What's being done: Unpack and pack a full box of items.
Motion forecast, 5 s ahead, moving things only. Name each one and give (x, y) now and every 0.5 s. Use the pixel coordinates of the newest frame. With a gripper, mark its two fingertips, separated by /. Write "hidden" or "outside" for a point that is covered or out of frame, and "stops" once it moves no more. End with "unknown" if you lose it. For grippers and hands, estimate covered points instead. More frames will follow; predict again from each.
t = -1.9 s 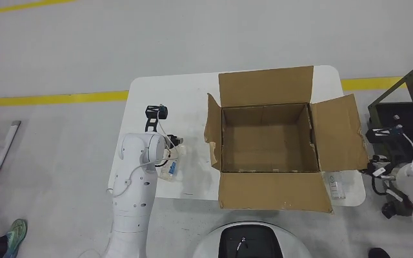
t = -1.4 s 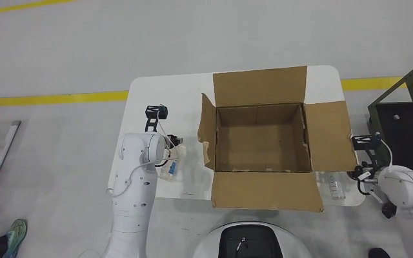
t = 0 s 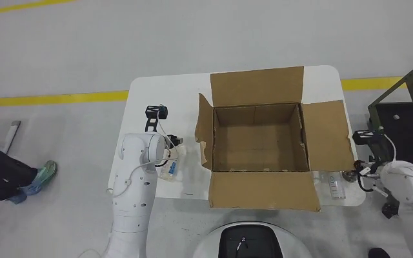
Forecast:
clear plastic water bottle: (171, 161) (171, 161) (171, 161) (171, 161) (171, 161) (171, 161) (171, 161) (170, 157) (166, 147) (163, 137) (162, 123)
robot's left gripper: (149, 138)/(184, 141) (149, 138)/(184, 141) (149, 138)/(184, 141) (149, 138)/(184, 141) (146, 140)/(181, 149) (142, 155)/(174, 168) (148, 157)/(180, 168) (156, 161)/(178, 169) (158, 153)/(174, 157) (152, 139)/(170, 141) (153, 140)/(171, 142)
robot's right gripper: (343, 165)/(375, 165) (402, 103)/(402, 103) (346, 99)/(347, 99) (344, 94)/(345, 94) (330, 101)/(331, 101) (330, 101)/(331, 101) (330, 101)/(331, 101) (330, 101)/(331, 101) (360, 84)/(386, 84) (364, 99)/(400, 112) (328, 121)/(355, 135)

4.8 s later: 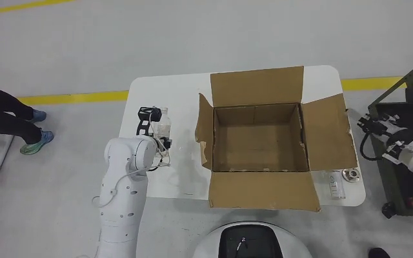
open cardboard box: (265, 139) (259, 139) (254, 139) (255, 133) (257, 127) (257, 127) (256, 131) (252, 136) (252, 138) (250, 137) (243, 135)
clear plastic water bottle: (161, 131) (163, 112) (165, 92) (175, 87) (185, 82) (201, 90) (215, 113) (220, 119) (228, 133) (229, 140) (225, 144)
robot's left gripper: (153, 140)/(171, 142) (153, 140)/(171, 142) (158, 101)/(179, 103) (193, 108)/(213, 113) (189, 101)/(209, 107) (214, 103)/(233, 110) (216, 127)/(234, 131) (205, 126)/(223, 128) (222, 144)/(238, 147) (222, 146)/(238, 147) (219, 151)/(235, 149)
robot's right gripper: (346, 110)/(378, 123) (316, 129)/(331, 140) (313, 133)/(314, 133) (312, 133)/(313, 133) (318, 120)/(318, 121) (316, 121)/(317, 121) (315, 122)/(315, 122) (311, 125)/(312, 125) (309, 131)/(309, 131) (311, 130)/(311, 130) (307, 127)/(308, 127)

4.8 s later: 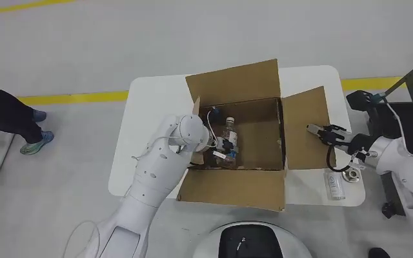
clear plastic water bottle: (228, 144) (221, 144) (219, 147) (219, 148) (227, 149) stops
robot's left gripper: (221, 152)/(237, 151) (213, 153)/(230, 150) (206, 150)/(238, 146) (196, 142)/(230, 137) (175, 128)/(210, 120) (144, 127)/(178, 115) stops
robot's right gripper: (309, 127)/(309, 127) (309, 126)/(309, 126) (312, 128)/(312, 128) (314, 130)/(315, 130) (313, 121)/(336, 124) (354, 118)/(398, 114) (374, 121)/(375, 121) (356, 163)/(356, 163) (349, 171)/(350, 171) (325, 183)/(363, 180) (323, 187)/(345, 185)

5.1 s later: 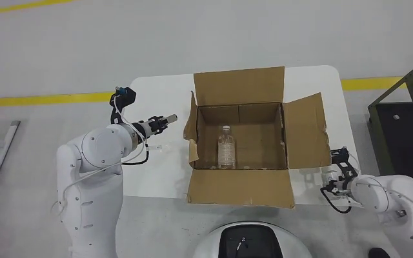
clear plastic water bottle: (226, 148) (226, 148) (226, 148) (226, 148) (226, 148) (226, 148) (226, 148) (226, 148) (221, 149) (213, 148) (214, 148)
small white spray bottle: (332, 181) (331, 179) (353, 130) (331, 131) (304, 130) (273, 134) (251, 139) (243, 144) (237, 147) (230, 149) (239, 151)
robot's right gripper: (322, 187)/(343, 185) (326, 184)/(338, 183) (342, 134)/(350, 135) (320, 137)/(323, 136) (294, 136)/(299, 136) (248, 141)/(255, 142) (248, 141)/(255, 142) (238, 147)/(245, 148) (232, 150)/(239, 150) (219, 149)/(239, 152) (227, 130)/(242, 132)

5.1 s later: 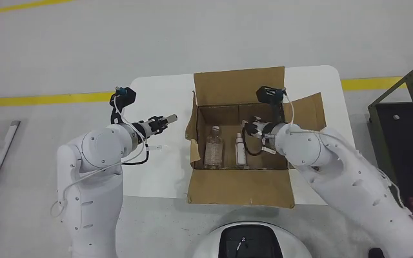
robot's left gripper: (144, 129)/(178, 117) (144, 129)/(178, 117) (144, 129)/(178, 117) (144, 129)/(178, 117) (144, 129)/(178, 117) (144, 129)/(178, 117) (144, 129)/(178, 117) (153, 125)/(172, 118) (150, 126)/(174, 117) (144, 128)/(177, 116) (144, 128)/(177, 116)
robot's right gripper: (240, 123)/(249, 125) (281, 113)/(281, 113) (319, 91)/(320, 91) (389, 97)/(389, 97) (388, 97)/(389, 97) (388, 97)/(389, 97) (388, 97)/(389, 97) (387, 97)/(391, 97) (365, 103)/outside (358, 154)/outside (358, 158)/outside

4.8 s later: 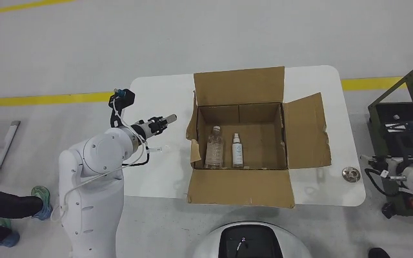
round metal flange: (350, 175) (350, 175) (350, 175) (350, 175) (350, 175) (350, 175) (350, 174) (346, 170) (331, 155) (316, 139) (292, 127)
robot's right gripper: (359, 158)/outside (350, 168)/(403, 168) (348, 170)/(386, 168) (350, 174)/(371, 173) (346, 175)/(368, 174) (344, 176)/(365, 175) (344, 176)/(361, 175) (348, 170)/(355, 170) (349, 123)/(355, 124) (335, 130)/(339, 130) (286, 127)/(290, 126)

